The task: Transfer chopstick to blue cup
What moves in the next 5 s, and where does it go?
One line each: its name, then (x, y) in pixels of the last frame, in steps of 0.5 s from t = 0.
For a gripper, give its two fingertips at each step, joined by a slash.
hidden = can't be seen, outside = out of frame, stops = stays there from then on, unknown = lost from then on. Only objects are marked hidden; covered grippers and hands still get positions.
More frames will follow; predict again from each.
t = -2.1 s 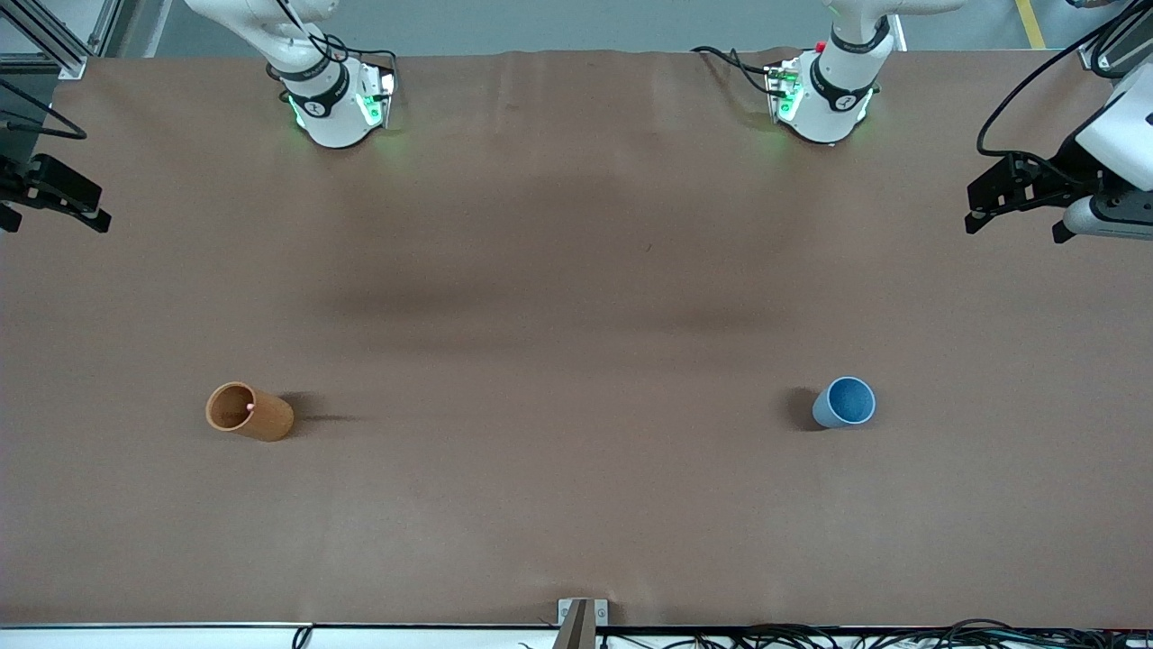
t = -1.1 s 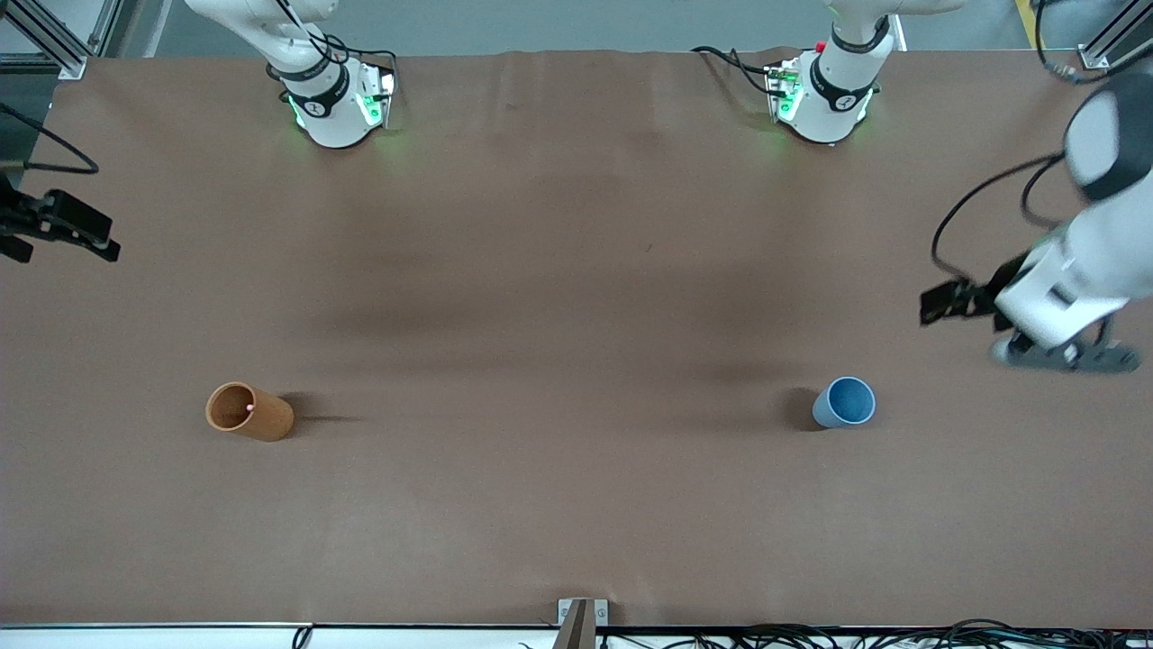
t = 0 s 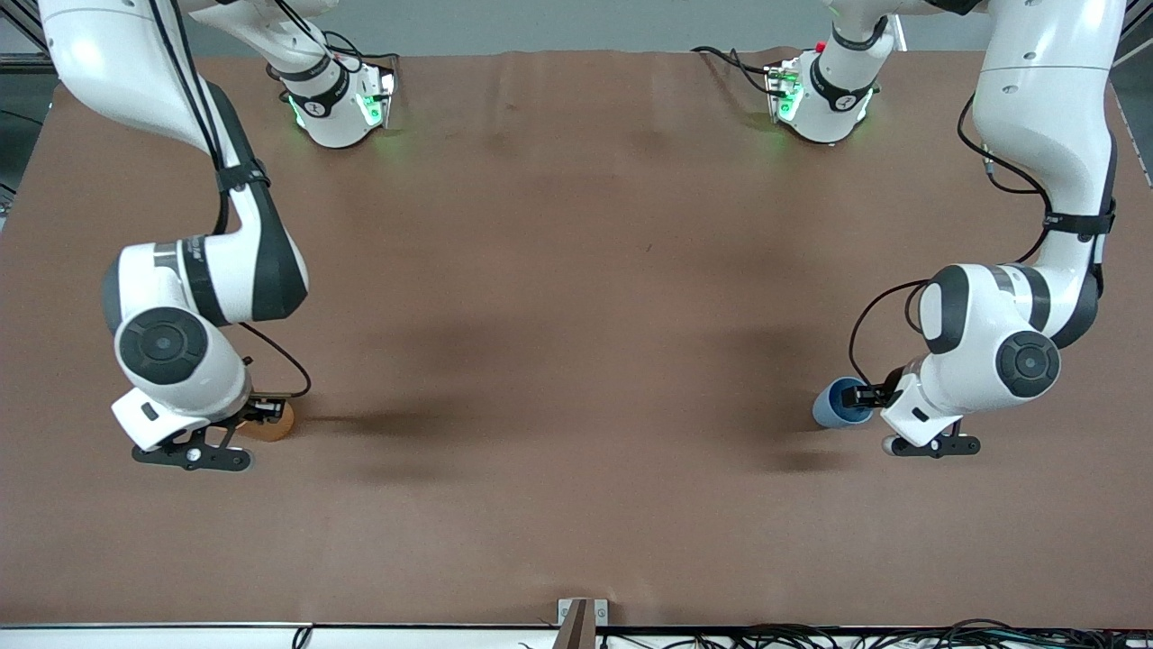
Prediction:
blue cup: (843, 402) (842, 402) (794, 385) (682, 344) (625, 338) (602, 340) stops
pink chopstick: hidden hidden hidden hidden hidden (234, 413) (229, 380) (263, 342) (325, 314) (386, 286) (478, 283)
robot's left gripper: (848, 402)/(890, 401) (854, 406)/(866, 405) (841, 395)/(844, 395) (697, 338)/(700, 337) (623, 325)/(626, 324) (613, 333)/(616, 332) (614, 338)/(622, 335) (631, 343)/(676, 328) (765, 319)/(829, 308) (924, 264)/(999, 270) (949, 238)/(1028, 245)
robot's right gripper: (214, 412)/(258, 417) (230, 412)/(259, 416) (237, 401)/(259, 405) (232, 408)/(250, 412) (236, 411)/(243, 412) (206, 405)/(213, 407) (184, 355)/(191, 358) (140, 294)/(147, 296) (112, 281)/(119, 283) (269, 257)/(276, 258) (476, 243)/(482, 244)

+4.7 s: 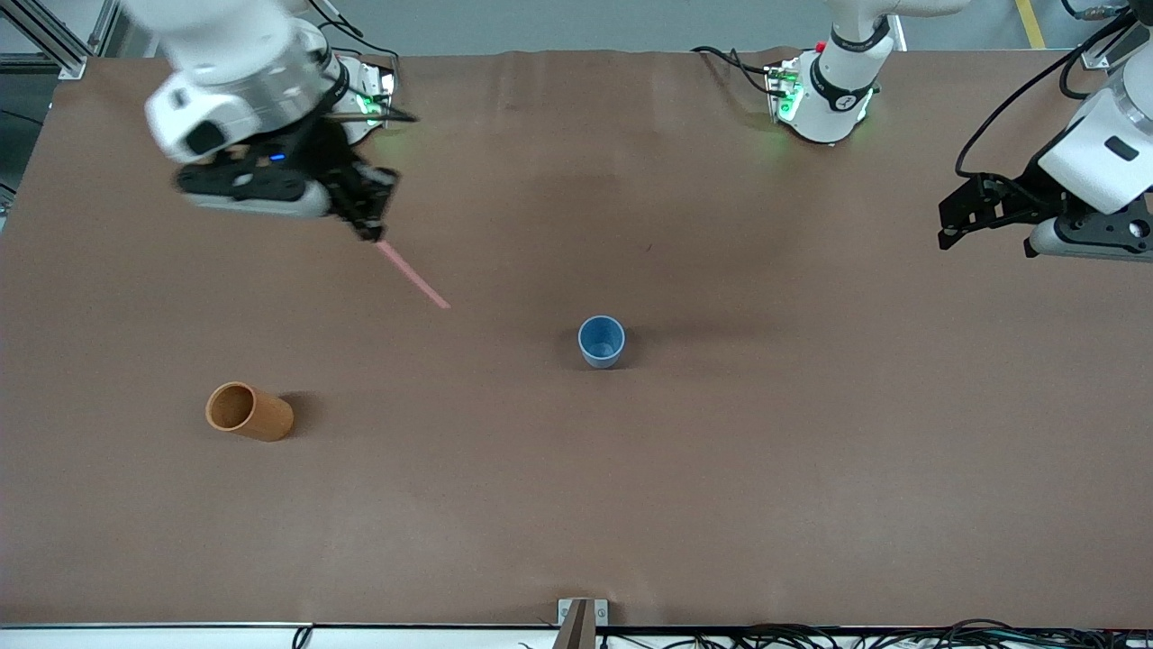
pink chopstick: (413, 274) (528, 290) (575, 295) (598, 298) (593, 306) stops
robot's right gripper: (364, 236)/(371, 237) (522, 255)/(528, 256) (580, 256)/(586, 256) (592, 265)/(598, 266) (595, 281)/(603, 281) (553, 300)/(597, 302) (330, 277)/(403, 290) (120, 236)/(193, 257) (6, 204)/(88, 215) (35, 196)/(117, 195) (30, 211)/(113, 208)

